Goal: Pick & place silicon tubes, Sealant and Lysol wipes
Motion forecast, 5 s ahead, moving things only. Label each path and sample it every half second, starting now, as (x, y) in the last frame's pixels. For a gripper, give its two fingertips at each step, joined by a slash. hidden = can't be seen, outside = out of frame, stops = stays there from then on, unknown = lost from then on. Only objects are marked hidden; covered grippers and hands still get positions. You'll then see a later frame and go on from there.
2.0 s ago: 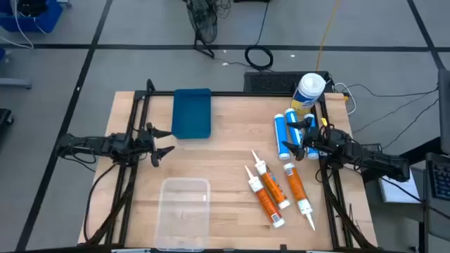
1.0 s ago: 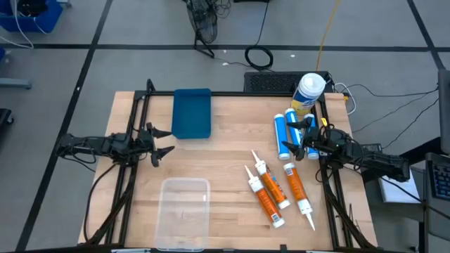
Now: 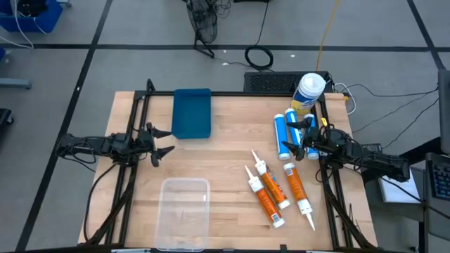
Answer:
robot's right gripper: (280, 143)/(285, 127) (280, 143)/(285, 127) (280, 143)/(285, 127) (280, 143)/(285, 127) (280, 143)/(285, 127) (281, 141)/(284, 127) (283, 134)/(286, 125) (286, 138)/(285, 127) (279, 135)/(280, 131) (291, 131)/(297, 128) (293, 142)/(304, 136)

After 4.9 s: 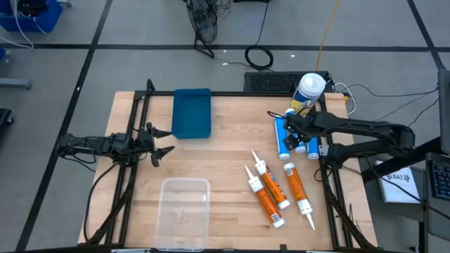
blue silicone tube: (295, 131) (295, 131) (290, 131) (290, 131) (277, 128) (265, 123) (254, 126) (246, 140) (245, 147) (245, 145) (245, 142)
blue silicone tube: (281, 136) (281, 136) (278, 137) (268, 139) (260, 141) (256, 143) (256, 143) (257, 143) (260, 142) (262, 140) (263, 140)
robot's right gripper: (293, 141)/(304, 135) (292, 147)/(303, 142) (293, 146)/(300, 143) (290, 143)/(297, 140) (278, 137)/(284, 134) (271, 128)/(277, 124) (260, 137)/(264, 131) (255, 155)/(257, 146) (256, 157)/(257, 146) (256, 152)/(257, 142) (255, 151)/(257, 140)

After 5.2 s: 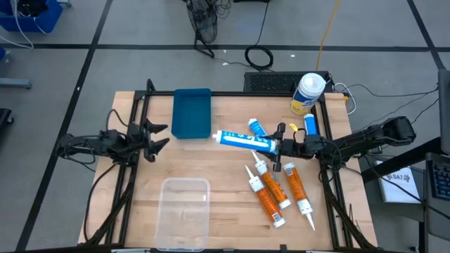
blue silicone tube: (245, 141) (237, 144) (230, 147) (226, 149) (225, 145) (224, 145) (221, 145) (211, 150) (192, 172) (181, 194) (182, 200)
robot's left gripper: (168, 125)/(170, 138) (173, 124)/(175, 136) (195, 132)/(196, 148) (206, 143)/(205, 160) (206, 140)/(205, 157) (207, 138)/(207, 155) (207, 140)/(207, 152) (193, 143)/(194, 156) (177, 167)/(176, 181) (165, 187)/(161, 202) (173, 192)/(171, 205)
robot's right gripper: (256, 148)/(257, 138) (251, 145)/(252, 134) (238, 151)/(238, 140) (237, 150)/(237, 140) (237, 151)/(237, 140) (237, 151)/(237, 140) (237, 151)/(237, 141) (237, 155)/(237, 137) stops

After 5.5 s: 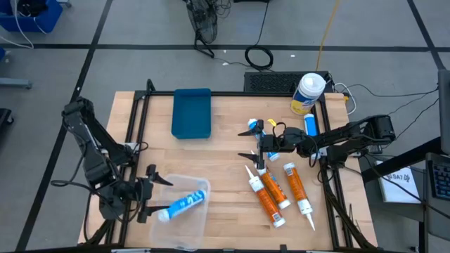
blue silicone tube: (264, 140) (264, 140) (264, 140) (264, 140) (264, 140) (262, 140) (258, 141) (256, 142) (255, 143) (251, 143) (245, 147)
blue silicone tube: (311, 136) (311, 136) (311, 136) (311, 136) (311, 136) (305, 131) (292, 122) (287, 115) stops
robot's left gripper: (175, 186)/(171, 206) (177, 181)/(175, 200) (187, 159)/(189, 177) (190, 143)/(194, 159) (190, 135)/(195, 150) (190, 134)/(195, 149) (190, 134)/(195, 149) (190, 135)/(195, 149) (190, 135)/(195, 149) (190, 133)/(195, 148) (189, 130)/(196, 144)
robot's right gripper: (237, 152)/(237, 135) (237, 153)/(237, 135) (243, 141)/(248, 127) (284, 131)/(297, 124) (308, 133)/(318, 131) (317, 136)/(318, 136) (283, 135)/(283, 135) (256, 139)/(256, 138) (255, 154)/(259, 143) (257, 156)/(262, 147) (255, 154)/(258, 144)

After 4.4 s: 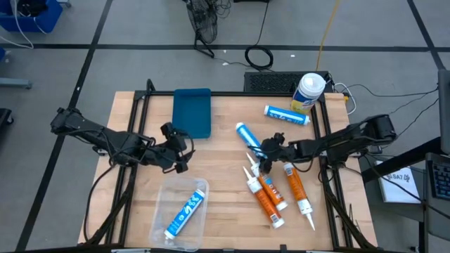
blue silicone tube: (252, 142) (245, 147) (245, 146) (242, 145) (232, 145) (227, 141) (228, 141) (229, 142) stops
robot's left gripper: (190, 134)/(195, 149) (189, 130)/(196, 144) (190, 132)/(196, 146) (190, 132)/(196, 146) (190, 132)/(196, 146) (190, 132)/(196, 146) (209, 132)/(213, 148) (224, 134)/(227, 150) (225, 135)/(227, 151) (230, 134)/(231, 151) (239, 134)/(239, 150)
robot's right gripper: (256, 156)/(261, 147) (256, 154)/(260, 144) (255, 154)/(257, 146) (251, 153)/(253, 144) (240, 153)/(241, 143) (235, 147)/(237, 137) stops

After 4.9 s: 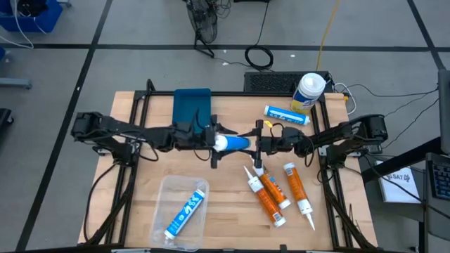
blue silicone tube: (232, 143) (232, 144) (231, 145) (231, 145) (229, 145) (225, 144) (203, 160) (182, 188) (185, 207) (190, 217) (187, 222)
robot's left gripper: (238, 133)/(239, 149) (239, 137)/(238, 152) (239, 137)/(238, 152) (239, 138)/(238, 152) (239, 137)/(238, 152) (238, 138)/(238, 150) (214, 152)/(213, 164) (185, 187)/(180, 200) (196, 205)/(194, 217) (198, 207)/(194, 221) (195, 207)/(189, 223)

